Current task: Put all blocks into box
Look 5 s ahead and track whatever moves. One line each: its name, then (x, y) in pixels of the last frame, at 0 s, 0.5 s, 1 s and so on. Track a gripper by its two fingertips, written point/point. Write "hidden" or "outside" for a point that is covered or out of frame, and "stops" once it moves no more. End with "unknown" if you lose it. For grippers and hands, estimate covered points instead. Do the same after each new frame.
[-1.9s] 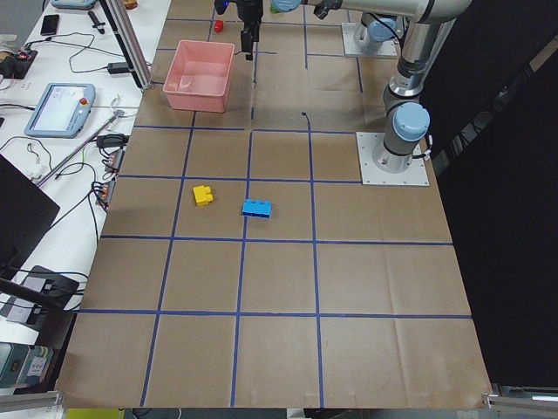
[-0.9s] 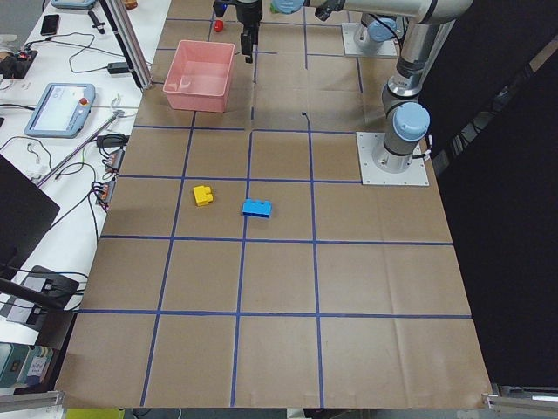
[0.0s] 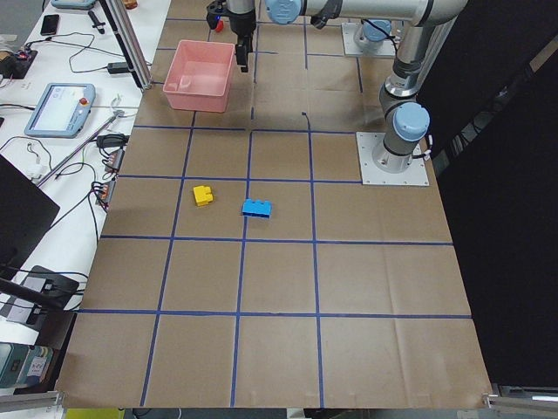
blue block: (256, 209) (256, 209) (256, 209) (256, 209) (256, 209) (256, 209) (249, 196) (240, 175) (219, 128) (201, 85) (202, 87)
robot's left gripper: (245, 72)/(250, 54) (241, 115)/(245, 94) (244, 170)/(250, 148) (250, 202)/(257, 181) (247, 216)/(256, 195) (247, 219)/(256, 200) (248, 214)/(254, 200) (230, 178)/(240, 166) (205, 120)/(217, 112) (193, 84)/(206, 80) (193, 77)/(211, 72)
robot's right gripper: outside outside outside outside outside outside outside (281, 6)/outside (279, 7)/(272, 2) (275, 5)/(270, 0) outside

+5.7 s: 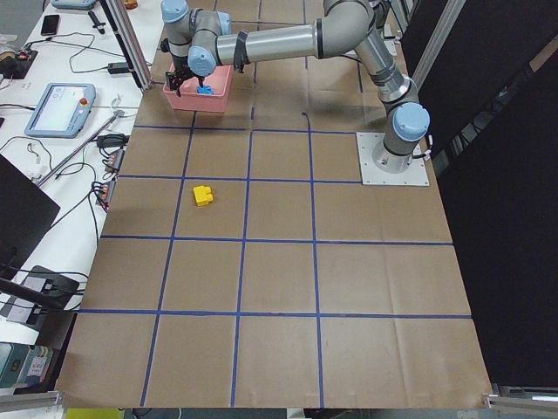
yellow block: (203, 196) (203, 196) (203, 196) (203, 196) (203, 196) (203, 196) (203, 196) (204, 192) (203, 172) (198, 131) (200, 115)
green block: hidden hidden (208, 31) (205, 56) (206, 69) (206, 71) (206, 71) (206, 71) (206, 71) hidden hidden
robot's left gripper: (180, 109)/(201, 99) (185, 144)/(208, 134) (189, 174)/(213, 168) (191, 194)/(215, 188) (193, 196)/(217, 190) (194, 196)/(216, 190) (197, 195)/(212, 191) (198, 191)/(209, 188) (194, 165)/(205, 162) (190, 120)/(200, 116) (194, 86)/(203, 81)
robot's right gripper: outside outside (205, 37)/(205, 30) (201, 58)/(202, 50) (202, 49)/(203, 38) (216, 17)/(218, 5) outside (224, 9)/outside (222, 20)/(210, 12) (223, 27)/(209, 21) (226, 28)/(213, 23)

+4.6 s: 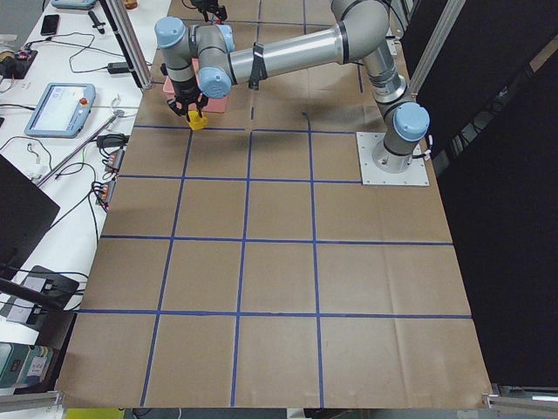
yellow block: (197, 120) (203, 111) (211, 98) (217, 87) stops
red block: (219, 26) hidden hidden hidden hidden hidden hidden hidden (219, 81) stops
robot's left gripper: (191, 109)/(200, 105) (196, 80)/(204, 76) (200, 74)/(208, 70) (196, 74)/(213, 64) (196, 79)/(212, 68) (199, 80)/(214, 67) (210, 73)/(220, 58) (216, 64)/(223, 48) (221, 56)/(227, 40) (226, 53)/(232, 38) (227, 53)/(233, 37)
robot's right gripper: (224, 27)/(210, 22) (226, 28)/(213, 23) (222, 27)/(217, 25) (216, 17)/(211, 15) (213, 1)/outside (213, 13)/(212, 9) (213, 44)/(213, 40) (210, 61)/(212, 54) (208, 59)/(212, 49) (219, 32)/(223, 22) (252, 2)/outside

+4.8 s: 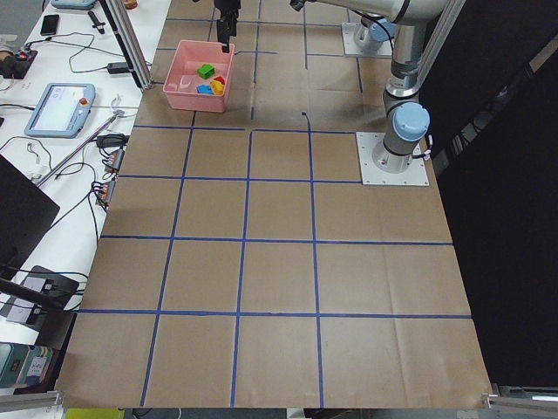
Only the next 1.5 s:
robot's right gripper: (238, 12)/(241, 1) outside outside outside

